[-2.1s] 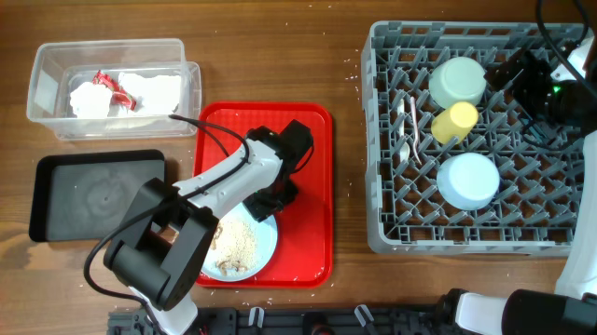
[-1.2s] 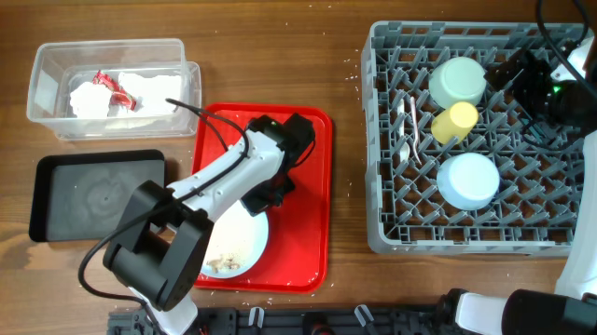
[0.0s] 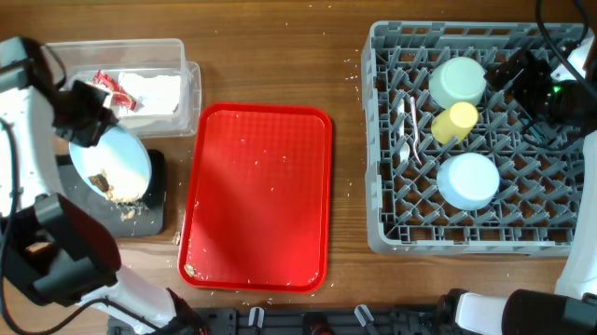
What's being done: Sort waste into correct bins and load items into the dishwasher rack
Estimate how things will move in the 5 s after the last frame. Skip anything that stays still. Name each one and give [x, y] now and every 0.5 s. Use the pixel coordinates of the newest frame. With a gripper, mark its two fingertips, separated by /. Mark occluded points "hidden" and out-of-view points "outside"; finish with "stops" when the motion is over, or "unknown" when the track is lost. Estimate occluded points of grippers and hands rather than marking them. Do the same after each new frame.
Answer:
light blue plate: [110, 163] [125, 163] [139, 162] [154, 162] [202, 173] [251, 184] [270, 186] [292, 159] [406, 54] [394, 62] [397, 56]
rice and food scraps: [118, 185] [116, 190] [114, 194] stops
robot's left gripper: [118, 121]/[118, 121] [74, 121]/[74, 121] [65, 121]/[65, 121] [141, 127]/[141, 127] [296, 157]/[296, 157] [251, 152]/[276, 139] [74, 181]/[98, 132] [52, 194]/[73, 143] stops
robot's right gripper: [486, 75]/[520, 113] [486, 75]/[520, 113] [486, 75]/[520, 113] [486, 75]/[520, 113] [486, 75]/[520, 113] [377, 96]/[421, 110] [287, 151]/[309, 144] [303, 165]/[304, 165] [465, 70]/[466, 70] [433, 69]/[435, 69] [388, 109]/[447, 114]

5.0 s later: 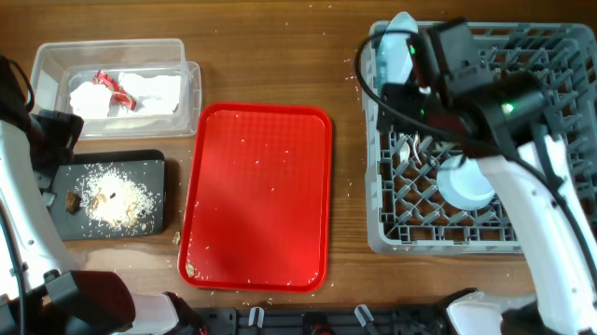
robot's left gripper: [52, 194]/[74, 143] [52, 194]/[73, 143] [52, 194]/[73, 143] [51, 194]/[73, 143] [51, 195]/[73, 143] [51, 194]/[73, 143] [51, 194]/[73, 143] [51, 194]/[73, 143] [82, 207]/[106, 157] [147, 225]/[177, 191] [157, 192]/[204, 184]
robot's right gripper: [388, 109]/[447, 114] [422, 169]/[476, 185] [420, 197]/[468, 214] [422, 194]/[458, 224] [373, 178]/[413, 159] [407, 175]/[449, 164] [433, 171]/[483, 168] stops

